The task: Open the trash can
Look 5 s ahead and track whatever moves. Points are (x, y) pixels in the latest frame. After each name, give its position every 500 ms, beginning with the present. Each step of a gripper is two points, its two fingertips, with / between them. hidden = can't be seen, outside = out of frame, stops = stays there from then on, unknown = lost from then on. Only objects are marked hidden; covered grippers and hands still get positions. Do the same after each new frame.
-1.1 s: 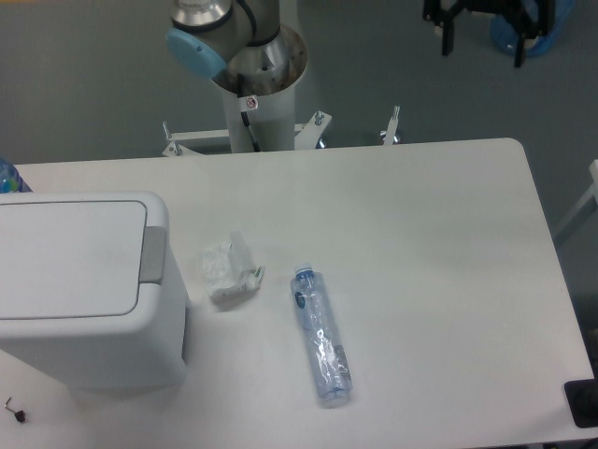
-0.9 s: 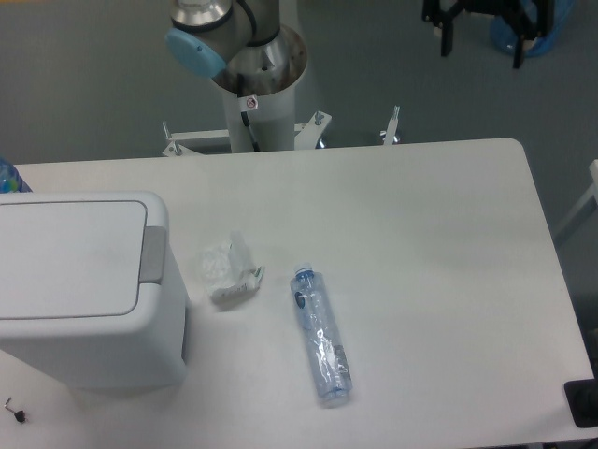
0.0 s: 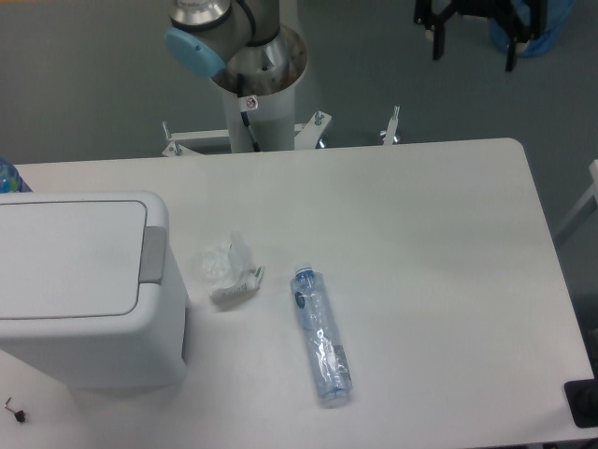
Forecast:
gripper: (494, 93)/(428, 83) (462, 126)/(393, 115) (401, 186)/(330, 182) (333, 229)/(262, 230) (275, 273)/(201, 270) (232, 284)/(160, 277) (225, 286)/(153, 278) (226, 287)/(154, 279) stops

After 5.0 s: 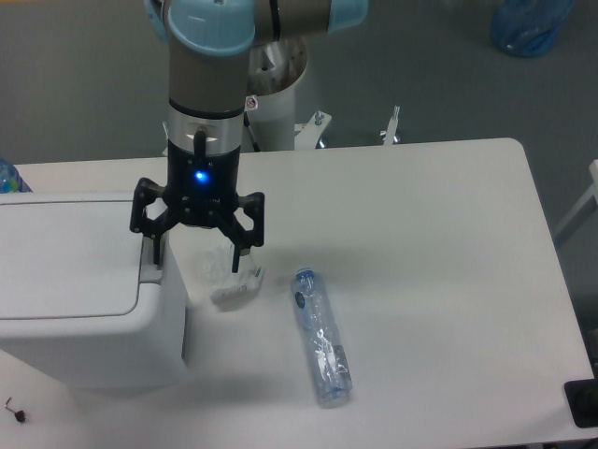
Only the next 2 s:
white trash can lid: (69, 259) (67, 253) (5, 240) stops
gripper: (226, 291)/(155, 283) (226, 290)/(155, 283) (226, 291)/(155, 283) (289, 277)/(213, 272) (401, 230)/(330, 236)

